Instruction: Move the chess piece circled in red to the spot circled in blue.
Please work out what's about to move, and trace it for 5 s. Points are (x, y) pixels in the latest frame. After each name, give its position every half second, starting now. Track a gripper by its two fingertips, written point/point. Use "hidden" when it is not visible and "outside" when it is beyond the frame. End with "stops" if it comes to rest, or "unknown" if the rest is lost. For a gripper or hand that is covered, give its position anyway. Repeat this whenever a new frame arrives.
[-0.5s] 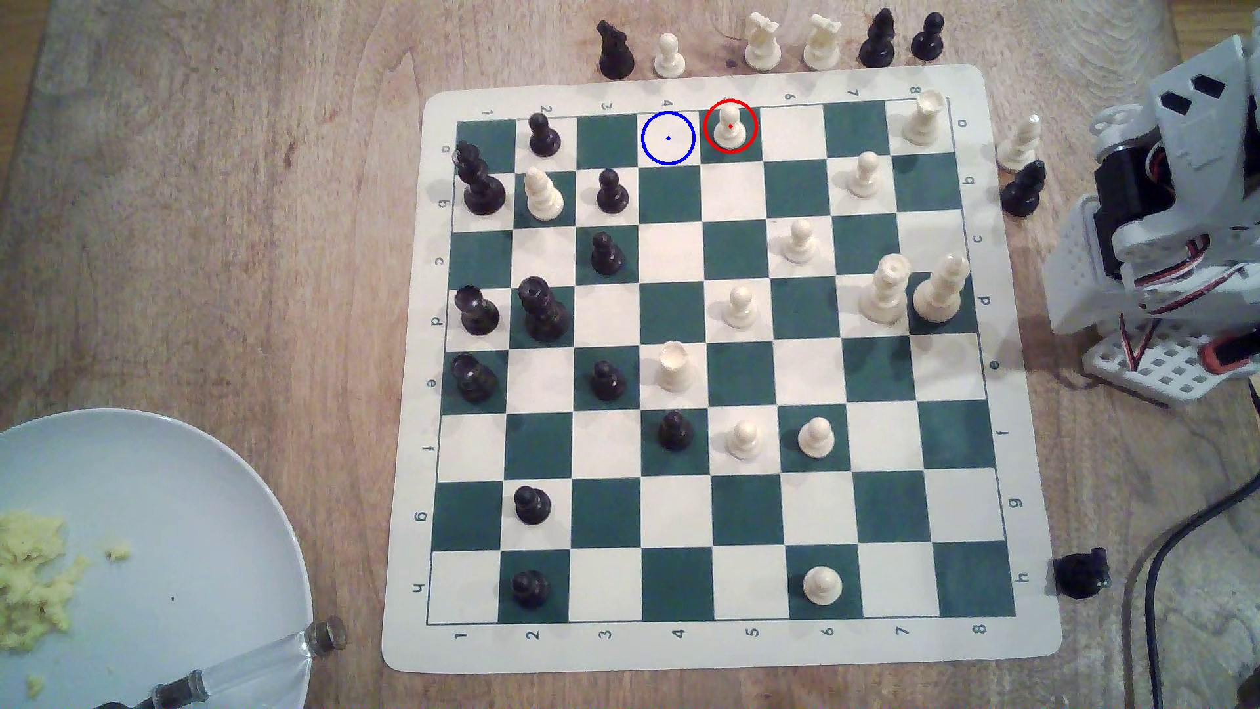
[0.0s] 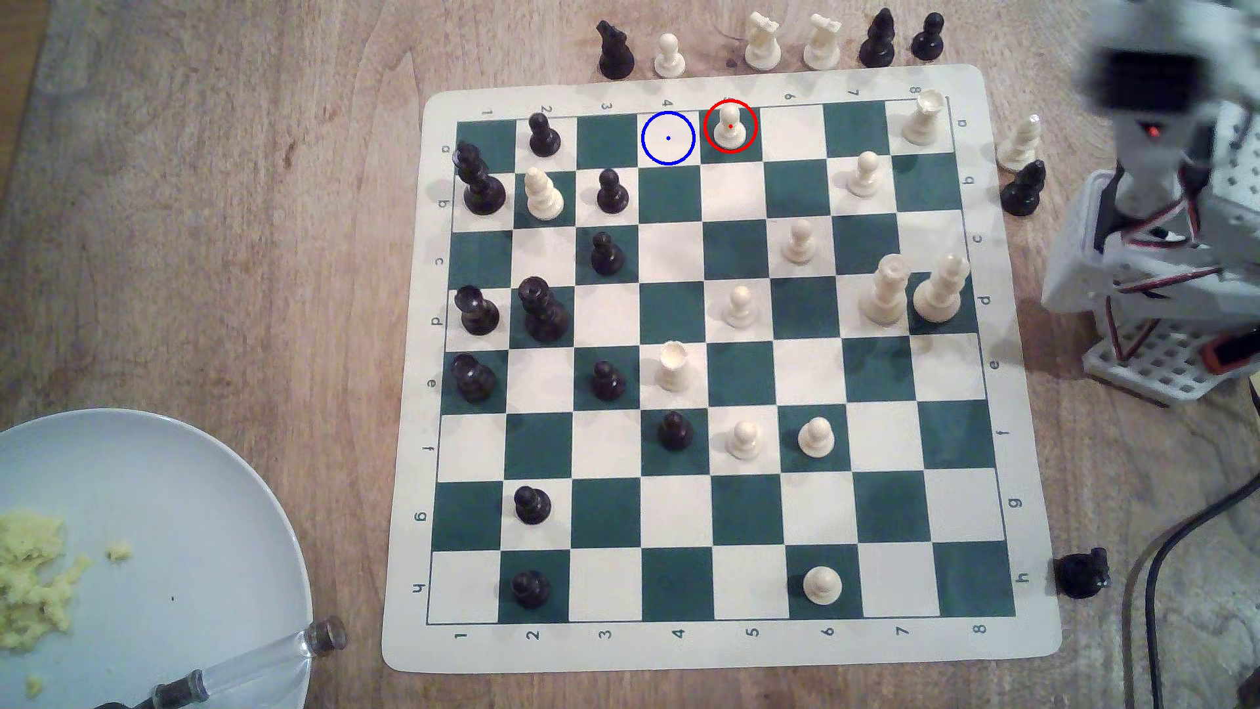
gripper: outside outside (732, 65)/(737, 55) (751, 107)/(765, 84) (734, 133)/(749, 110) (725, 151)/(739, 128) (701, 137)/(714, 113) (702, 127)/(710, 111) (704, 134)/(708, 125) (711, 120)/(715, 111) (655, 130)/(659, 121)

